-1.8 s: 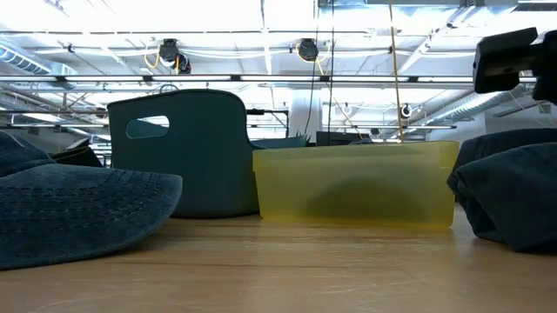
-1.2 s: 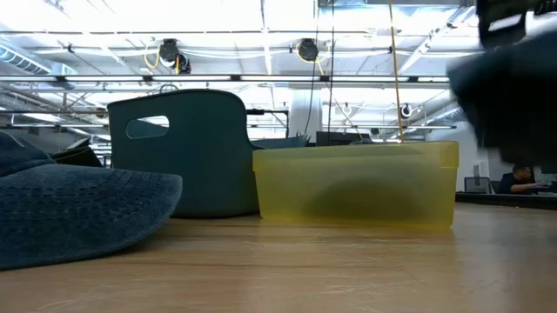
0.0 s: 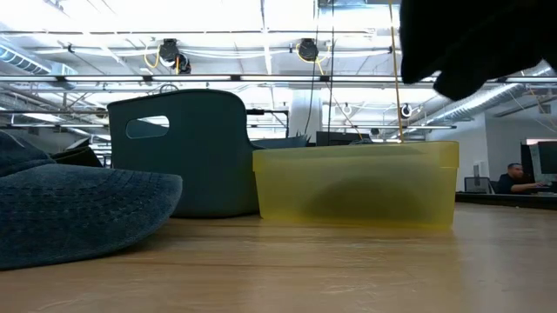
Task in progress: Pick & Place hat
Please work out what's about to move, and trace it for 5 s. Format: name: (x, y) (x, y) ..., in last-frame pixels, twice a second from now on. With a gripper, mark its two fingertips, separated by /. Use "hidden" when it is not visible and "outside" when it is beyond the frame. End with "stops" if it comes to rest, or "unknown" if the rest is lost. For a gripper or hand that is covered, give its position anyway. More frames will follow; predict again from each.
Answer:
dark blue baseball cap: (492, 22) (481, 22) (442, 9) (396, 9) (367, 24) (363, 39) (359, 68) (355, 103) (361, 130) (366, 155) (368, 168)
robot's right gripper: outside outside outside outside (359, 14)/(359, 15) (353, 33)/(353, 33) (348, 63)/(348, 63) (349, 95)/(349, 95) (353, 119)/(353, 119) (359, 151)/(359, 151) (359, 174)/(359, 174)

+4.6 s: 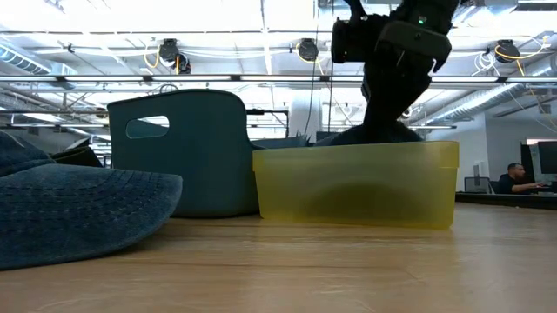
dark blue baseball cap: (367, 160) (369, 170) (369, 174) (374, 172) (379, 169) stops
translucent yellow plastic bin: (357, 184) (357, 184) (357, 184) (363, 184) (370, 184) stops
robot's right gripper: (360, 156)/(360, 156) (359, 178)/(359, 178) (360, 189)/(360, 189) (361, 191)/(360, 190) (365, 142)/(361, 147) (353, 77)/(350, 89) outside outside outside outside outside

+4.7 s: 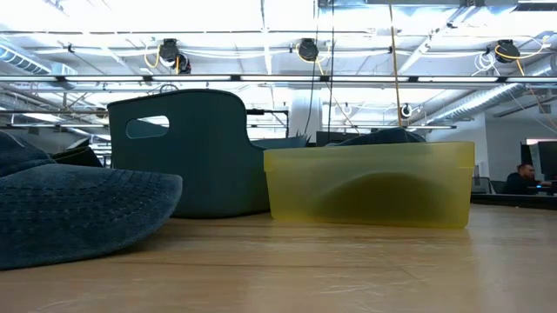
blue denim baseball cap: (48, 198) (48, 198) (48, 198) (48, 198) (48, 198) (48, 198) (48, 199) (47, 202) (43, 203) (36, 201) (30, 200)
robot's left gripper: outside outside outside outside outside outside/(43, 139) outside/(10, 139) outside/(31, 145) outside/(6, 174) outside outside

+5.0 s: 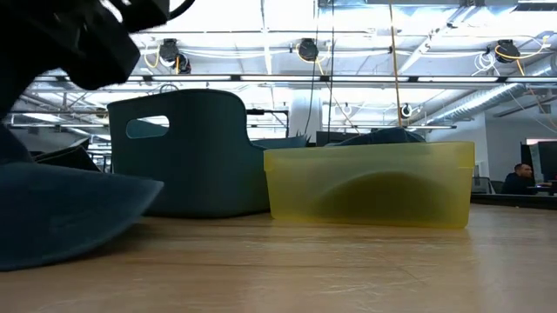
blue denim baseball cap: (30, 200) (38, 121) (46, 42) (100, 43) (191, 52) (233, 2) (243, 1) (253, 0) (258, 0) stops
teal basket with handles: (198, 155) (198, 155) (198, 155) (198, 155) (222, 158) stops
robot's left gripper: outside outside outside outside (155, 25)/(155, 25) outside outside outside outside stops

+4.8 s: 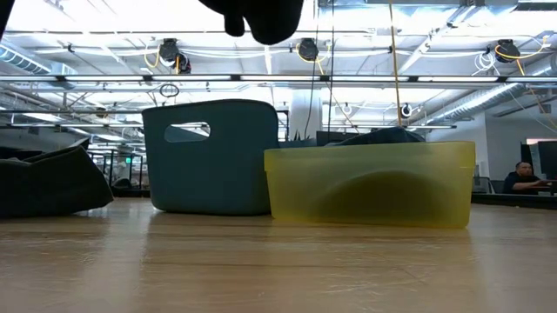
blue denim baseball cap: (254, 0) (269, 0) (283, 0) (298, 0) hidden (339, 0) (346, 8) (357, 43) (370, 94) (369, 116) (365, 131)
robot's right gripper: outside outside outside outside outside outside outside (386, 21)/(386, 21) (389, 66)/(389, 66) (388, 113)/(388, 113) (388, 145)/(388, 145)

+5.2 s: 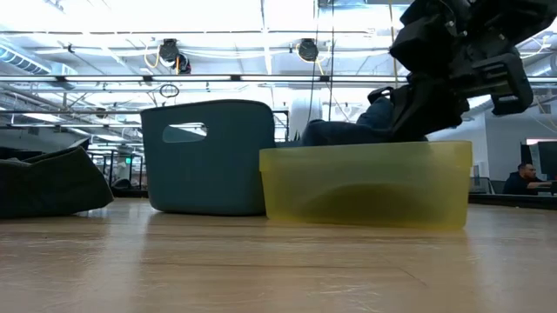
robot's right gripper: (390, 161)/(390, 161) (392, 175)/(389, 175) (411, 156)/(385, 156) (412, 115)/(381, 122) (410, 25)/(382, 47) outside outside outside outside outside outside

